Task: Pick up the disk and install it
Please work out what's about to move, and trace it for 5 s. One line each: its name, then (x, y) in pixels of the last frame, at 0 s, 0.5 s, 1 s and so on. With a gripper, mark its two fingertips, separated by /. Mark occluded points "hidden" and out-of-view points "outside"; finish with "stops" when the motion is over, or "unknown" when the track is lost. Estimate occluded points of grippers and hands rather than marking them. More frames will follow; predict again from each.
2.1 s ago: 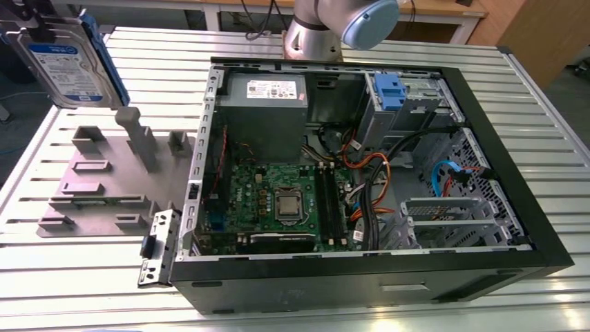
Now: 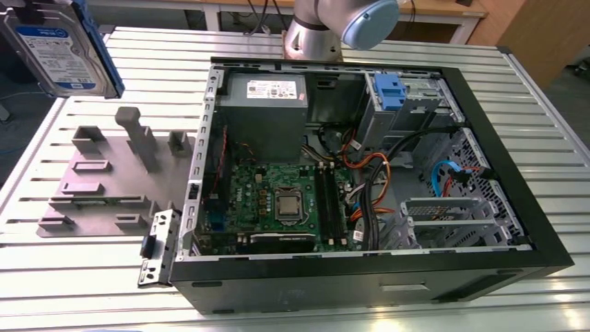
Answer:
hard disk in blue caddy: (60, 50) (59, 47) (57, 45) (56, 43) (52, 38) (50, 33) (47, 29) (46, 27) (45, 24) (44, 21) (42, 19)
robot gripper: (30, 21)/(37, 12) (28, 18)/(35, 9) (26, 15)/(33, 7) (24, 12)/(31, 4) (20, 6)/(26, 1) (18, 3)/(24, 0) outside outside outside outside outside

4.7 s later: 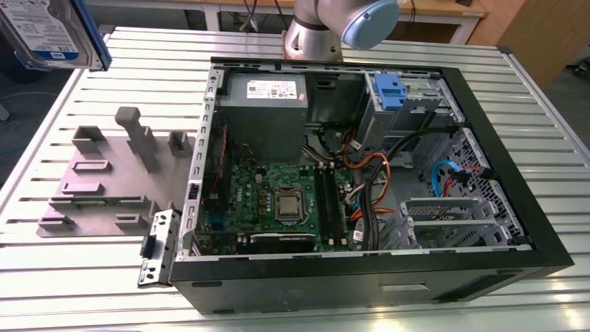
hard disk in blue caddy: (43, 20) (42, 18) (41, 16) (43, 16) (46, 16) (51, 16) (56, 16) (61, 16) (65, 16) (68, 16) (71, 16)

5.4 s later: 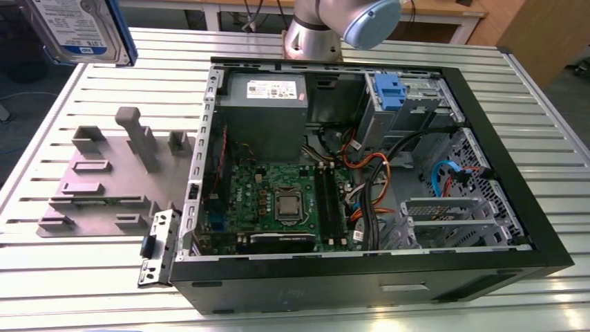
hard disk in blue caddy: (73, 16) (75, 16) (81, 16) (88, 16) (96, 16) (104, 16) (112, 16) (119, 16) (127, 16) (135, 16) (143, 16)

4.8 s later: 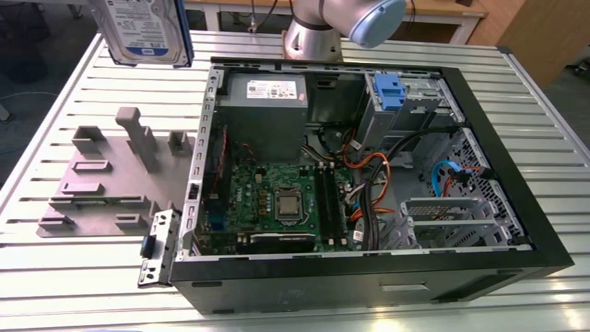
hard disk in blue caddy: (139, 16) (148, 16) (158, 16) (167, 16) (176, 17) (184, 17) (192, 17) (198, 17) (205, 17) (211, 17) (217, 17)

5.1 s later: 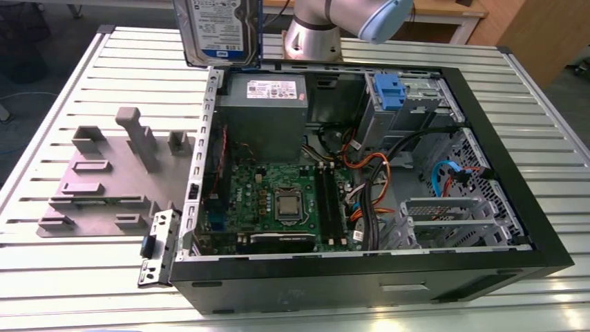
hard disk in blue caddy: (218, 18) (219, 18) (219, 19) (219, 20) (219, 23) (219, 26) (218, 28) (218, 29) (220, 30) (223, 30) (227, 30)

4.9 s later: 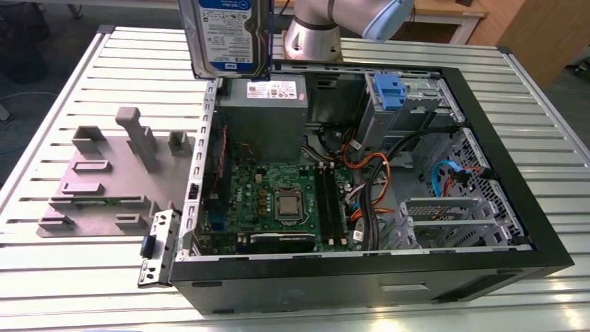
hard disk in blue caddy: (226, 30) (230, 30) (234, 31) (235, 32) (236, 33) (237, 34) (239, 37) (240, 40) stops

